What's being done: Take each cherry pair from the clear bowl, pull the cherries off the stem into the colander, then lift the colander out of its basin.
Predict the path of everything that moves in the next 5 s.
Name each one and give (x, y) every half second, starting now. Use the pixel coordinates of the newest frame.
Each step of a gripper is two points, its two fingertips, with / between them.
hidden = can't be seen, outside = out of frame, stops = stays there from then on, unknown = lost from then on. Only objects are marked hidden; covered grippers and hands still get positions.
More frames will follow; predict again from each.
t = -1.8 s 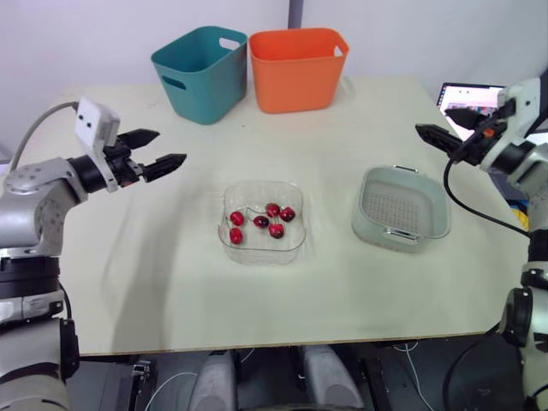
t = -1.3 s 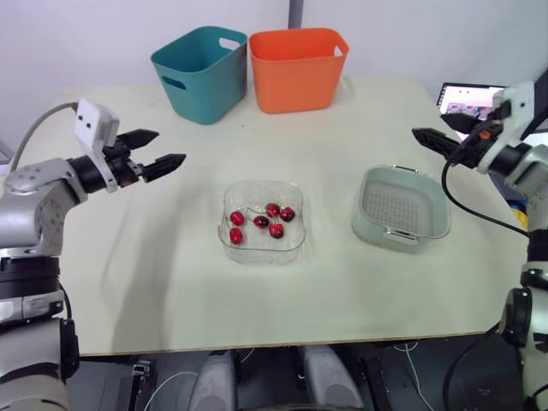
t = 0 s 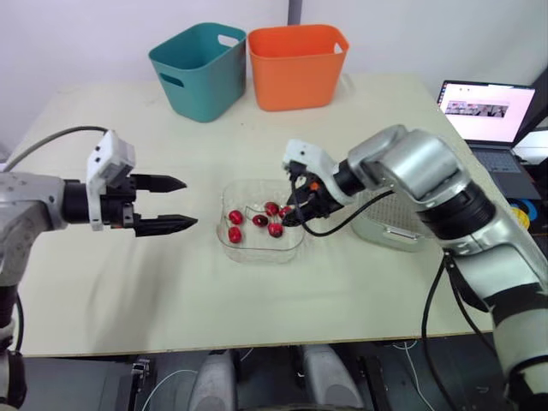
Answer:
red cherry: (276, 229) (275, 229) (275, 229) (276, 229) (284, 216) (287, 187) (290, 128) (295, 86) (287, 94) (287, 114) (290, 135)
red cherry: (286, 213) (286, 213) (285, 213) hidden hidden hidden (280, 131) (277, 101) (271, 119) (266, 135) (265, 144)
red cherry: (235, 218) (239, 218) (244, 221) stops
red cherry: (235, 235) (238, 235) (247, 237) (248, 237) (251, 238) stops
green forked cherry stem: (275, 215) (275, 215) (274, 216) hidden hidden hidden (269, 98) (268, 48) (266, 57) (263, 86) (264, 117)
green forked cherry stem: (227, 222) (235, 224) (252, 227) (256, 228) (259, 229) (262, 230) stops
left gripper: (198, 220)/(188, 186) (211, 220)/(200, 184) (218, 216)/(205, 180) (218, 213)/(204, 178) (215, 203)/(200, 169) (213, 170)/(200, 135) (226, 99)/(226, 64) (255, 48)/(263, 22) (281, 38)/(274, 29) (277, 66)/(270, 60) (271, 102)/(267, 96)
right gripper: (282, 223)/(287, 202) (275, 228)/(280, 204) (271, 235)/(276, 214) (272, 236)/(276, 221) (280, 223)/(284, 210) (283, 196)/(286, 179) (288, 137)/(285, 113) (296, 91)/(288, 66) (287, 97)/(279, 71) (306, 103)/(301, 74) (324, 122)/(325, 91)

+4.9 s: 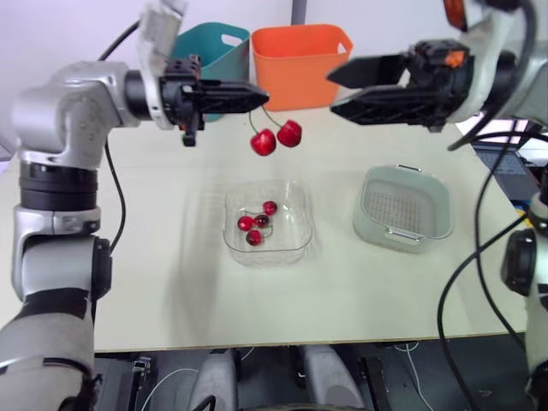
red cherry: (289, 134) (293, 141) (295, 146) (298, 148) (296, 148) (307, 166) (366, 177) (405, 184) (410, 192) hidden hidden
red cherry: (263, 143) (270, 147) (273, 151) (276, 153) (275, 152) (273, 136) (265, 145) (259, 156) (258, 158) (259, 159) (264, 157)
green forked cherry stem: (261, 115) (271, 124) (274, 129) (277, 132) (277, 131) (275, 113) (268, 125) (263, 138) (261, 140) (263, 140) (268, 138)
left gripper: (269, 98)/(265, 92) (280, 113)/(276, 108) (283, 119)/(279, 114) (287, 121)/(282, 116) (286, 118)/(282, 113) (282, 100)/(277, 95) (273, 113)/(270, 108) (268, 127)/(264, 123) (266, 130)/(263, 125) (269, 129)/(265, 124) (274, 127)/(270, 121)
right gripper: (330, 109)/(326, 77) (302, 161)/(316, 134) (286, 163)/(301, 137) (279, 163)/(293, 139) (282, 155)/(291, 142) (295, 173)/(303, 160) (354, 183)/(363, 171) (372, 176)/(382, 164) (342, 164)/(353, 147) (313, 160)/(325, 143) (286, 161)/(296, 146)

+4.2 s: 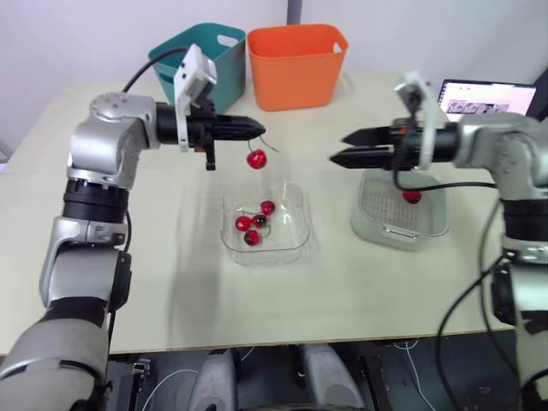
red cherry: (412, 195) hidden hidden hidden hidden (418, 196) hidden (415, 193) hidden hidden (433, 201)
red cherry: (257, 159) (261, 158) (265, 157) (274, 156) (302, 156) (330, 156) (389, 188) (389, 206) (397, 213) (406, 220) (408, 223)
green forked cherry stem: (260, 141) (265, 139) (270, 137) (273, 136) (265, 138) (258, 140) (258, 152) (248, 146) (209, 165) (168, 200) (173, 210)
left gripper: (265, 131)/(262, 126) (271, 128)/(267, 123) (276, 125)/(272, 120) (279, 124)/(275, 119) (270, 125)/(266, 120) (261, 127)/(258, 122) (261, 141)/(257, 137) (251, 135)/(247, 131) (209, 154)/(206, 151) (164, 186)/(160, 184) (148, 180)/(133, 172)
right gripper: (330, 158)/(342, 140) (302, 160)/(313, 144) (275, 162)/(285, 148) (258, 164)/(267, 151) (285, 164)/(295, 152) (313, 164)/(322, 152) (378, 185)/(390, 173) (372, 169)/(388, 148) (320, 180)/(333, 147) (261, 214)/(267, 171) (279, 198)/(287, 159)

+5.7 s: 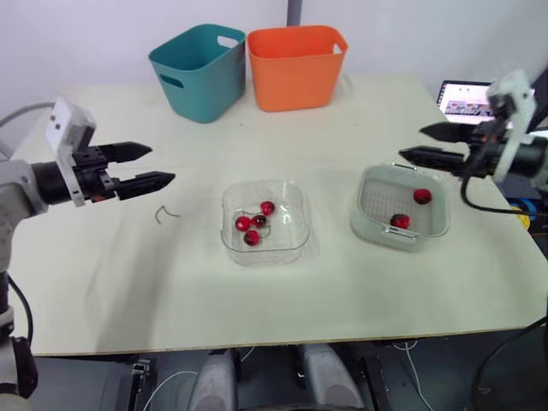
red cherry: (267, 208) (267, 208) (267, 208) (271, 208) (267, 208) (268, 209) (268, 209) (268, 205) (267, 201) (277, 164) (288, 128)
red cherry: (259, 221) (259, 221) (259, 221) (262, 221) (259, 221) (260, 221) (260, 221) (261, 208) (261, 195) (285, 150) (309, 105)
green forked cherry stem: (250, 214) (250, 214) (251, 214) (253, 213) (250, 214) (250, 214) (251, 214) (251, 203) (251, 193) (264, 145) (278, 96)
left gripper: (176, 176)/(153, 150) (168, 177)/(145, 151) (174, 202)/(159, 168) (188, 240)/(180, 199) (193, 235)/(183, 194) (196, 235)/(187, 195) (200, 235)/(190, 195) (201, 230)/(190, 191) (201, 225)/(190, 186) (207, 170)/(200, 128) (213, 115)/(209, 71)
right gripper: (398, 152)/(419, 131) (402, 152)/(424, 130) (336, 186)/(345, 157) (271, 223)/(275, 203) (261, 226)/(267, 207) (257, 226)/(264, 210) (254, 226)/(261, 212) (257, 214)/(262, 200) (260, 201)/(264, 187) (286, 151)/(291, 139) (311, 101)/(319, 90)

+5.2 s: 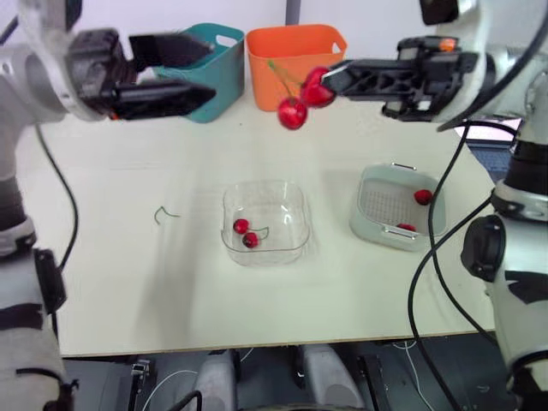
red cherry: (292, 113) (286, 104) (289, 116) (283, 135) (264, 153) (263, 150) (270, 143) (276, 144) (282, 147) (311, 161) (342, 180)
red cherry: (319, 87) (313, 75) (309, 76) (285, 97) (250, 128) (241, 132) (247, 127) (254, 130) (259, 130) (247, 126) (245, 133)
green forked cherry stem: (283, 77) (275, 61) (275, 64) (267, 86) (251, 116) (251, 119) (259, 115) (265, 117) (270, 119) (260, 117) (258, 125)
left gripper: (216, 92)/(213, 48) (258, 58)/(269, 24) (277, 52)/(277, 35) (267, 67)/(261, 60) (249, 99)/(244, 92) (250, 105)/(245, 99) (256, 103)/(252, 97) (264, 105)/(259, 100) (268, 105)/(264, 100) (256, 102)/(251, 97) (253, 111)/(249, 106)
right gripper: (321, 80)/(330, 71) (319, 66)/(327, 59) (314, 67)/(322, 59) (312, 85)/(317, 73) (313, 112)/(313, 93) (291, 156)/(296, 130) (268, 168)/(283, 140) (255, 157)/(276, 134) (259, 157)/(275, 141) (290, 170)/(304, 155) (320, 174)/(336, 158)

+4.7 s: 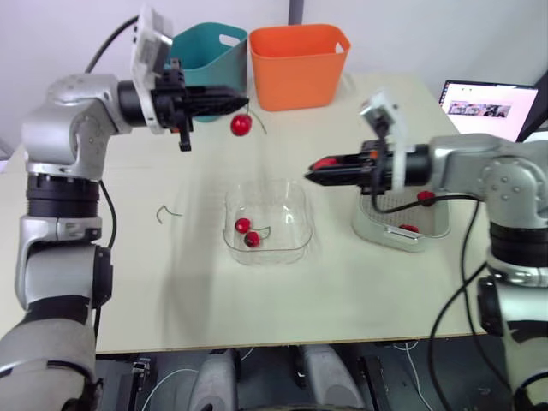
red cherry: (325, 168) (353, 189) (380, 210) (393, 219) stops
red cherry: (241, 124) (247, 138) (252, 153) (255, 141) (256, 129) (259, 130) (258, 135) (288, 149) (323, 165) (350, 175) (377, 186)
green forked cherry stem: (254, 116) (260, 131) (265, 147) (269, 133) (270, 119) (272, 121) (271, 122) (265, 128) (255, 136) (228, 141) (201, 146)
left gripper: (249, 101)/(245, 96) (256, 117)/(252, 112) (262, 133)/(258, 128) (265, 118)/(261, 113) (265, 103)/(261, 98) (268, 105)/(263, 100) (269, 107)/(264, 102) (262, 113)/(259, 108) (251, 121)/(247, 116) (223, 128)/(219, 123) (196, 134)/(192, 130)
right gripper: (304, 176)/(318, 162) (331, 173)/(348, 156) (358, 171)/(378, 150) (315, 162)/(331, 141) (260, 145)/(276, 129) (243, 140)/(265, 124) (242, 139)/(260, 127) (272, 154)/(288, 142) (301, 168)/(315, 154) (294, 167)/(309, 147) (287, 165)/(303, 140)

